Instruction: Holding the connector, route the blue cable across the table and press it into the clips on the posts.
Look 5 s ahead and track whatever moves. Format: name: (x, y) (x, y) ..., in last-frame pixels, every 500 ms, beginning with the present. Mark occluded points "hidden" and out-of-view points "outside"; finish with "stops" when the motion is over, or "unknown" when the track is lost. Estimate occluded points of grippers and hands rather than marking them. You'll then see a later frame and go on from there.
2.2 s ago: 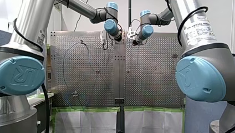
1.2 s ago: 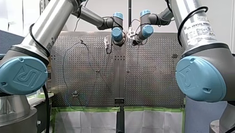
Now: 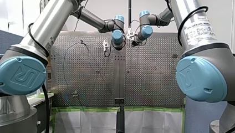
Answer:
blue cable with connector: (91, 70) (92, 71) (96, 73) (102, 78) (98, 81) (102, 80) (102, 79) stops
robot's left gripper: (120, 47) (119, 52) (120, 62) (119, 71) (119, 75) (121, 69) (120, 73) (118, 70) (118, 71) (122, 70) (128, 71)
robot's right gripper: (133, 44) (135, 51) (136, 57) (137, 64) (139, 73) (142, 72) (144, 73) (147, 71) (148, 70) (148, 70) (150, 69)

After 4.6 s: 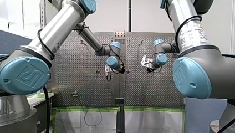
blue cable with connector: (104, 79) (104, 79) (104, 79) (105, 79) (105, 79) (104, 79) (104, 79) (104, 79) (105, 77) (106, 74) (109, 70)
robot's left gripper: (124, 69) (129, 71) (138, 67) (138, 70) (139, 68) (136, 72) (139, 70) (137, 71) (137, 68) (135, 62) (135, 55)
robot's right gripper: (148, 70) (150, 68) (151, 66) (151, 66) (151, 66) (151, 66) (151, 66) (151, 66) (151, 65) (152, 55) (152, 47)

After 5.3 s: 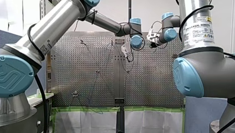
robot's left gripper: (137, 45) (135, 45) (135, 46) (132, 51) stops
robot's right gripper: (151, 45) (152, 42) (152, 41) (154, 41) stops

